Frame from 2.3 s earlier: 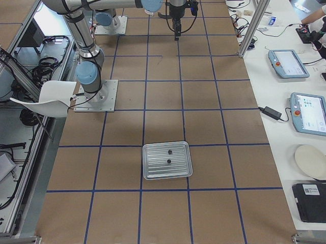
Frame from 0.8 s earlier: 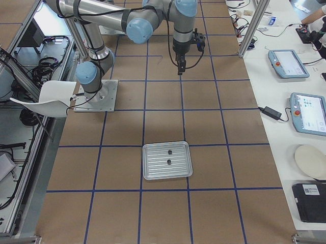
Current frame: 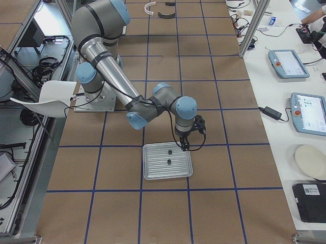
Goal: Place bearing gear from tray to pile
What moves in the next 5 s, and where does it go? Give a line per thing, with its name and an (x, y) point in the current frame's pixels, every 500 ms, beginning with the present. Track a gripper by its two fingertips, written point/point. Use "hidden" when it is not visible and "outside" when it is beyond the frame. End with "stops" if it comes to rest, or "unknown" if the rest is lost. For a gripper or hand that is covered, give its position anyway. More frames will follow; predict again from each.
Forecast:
small black bearing gear: (170, 151) hidden hidden hidden hidden (175, 150) (185, 119) (182, 93) (175, 67) (169, 50) (168, 51)
robot's right gripper: (179, 132)/(184, 147) (176, 143)/(179, 158) (171, 145)/(174, 158) (169, 149)/(171, 158) (169, 151)/(170, 156) (171, 148)/(172, 152) (181, 119)/(182, 123) (186, 78)/(187, 81) (176, 55)/(176, 57) (168, 49)/(168, 51) (170, 45)/(171, 51)

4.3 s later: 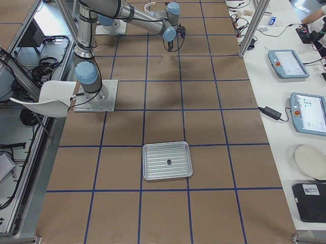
small black bearing gear: (170, 50) (169, 50) (168, 51) hidden hidden hidden hidden (168, 51) (169, 48) (175, 29) (181, 10)
robot's left gripper: outside outside/(175, 0) (175, 1)/(175, 7) (172, 20)/(171, 27) (168, 38)/(167, 45) (168, 45)/(167, 52) (168, 48)/(168, 53) (168, 49)/(168, 53) (170, 48)/(170, 49) (180, 28)/(180, 30) (182, 10)/(182, 11)
robot's right gripper: (169, 50)/(170, 52) (167, 47)/(168, 50) (179, 48)/(181, 57) (187, 64)/(189, 74) (180, 94)/(182, 106) (168, 127)/(171, 142) (166, 149)/(170, 163) (165, 153)/(169, 167) (168, 158)/(171, 170) (168, 159)/(170, 168) (168, 161)/(170, 166)

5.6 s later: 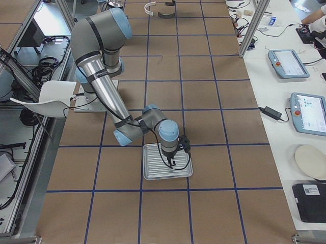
small black bearing gear: (173, 164) (184, 139) (185, 104) (179, 63) (174, 52) (169, 50) stops
robot's left gripper: (173, 3)/(174, 4) (169, 7)/(169, 9) (167, 11)/(168, 12) (168, 11)/(168, 12) (172, 3)/(172, 8) outside/(181, 4) (182, 6)/(183, 12) (177, 23)/(177, 29) (170, 39)/(171, 46) (168, 45)/(169, 51) (169, 47)/(169, 52)
robot's right gripper: (171, 157)/(172, 161) (184, 129)/(185, 133) (193, 85)/(193, 88) (180, 53)/(180, 56) (168, 46)/(168, 48) (168, 45)/(168, 49) (181, 39)/(182, 47) (184, 33)/(185, 43) (178, 34)/(180, 44) (175, 35)/(177, 45) (175, 36)/(177, 46)

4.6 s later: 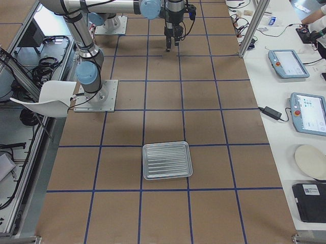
robot's left gripper: (168, 46)/(169, 51) (169, 48)/(169, 52) (169, 49)/(169, 51) (178, 35)/(178, 37) (183, 8)/(183, 10) outside/(175, 0) (169, 5)/(169, 6) (167, 7)/(167, 8) stops

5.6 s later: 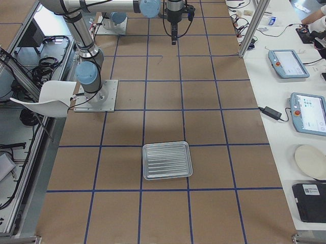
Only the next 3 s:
robot's left gripper: (168, 7)/(168, 10) outside/(171, 2) outside outside outside stops

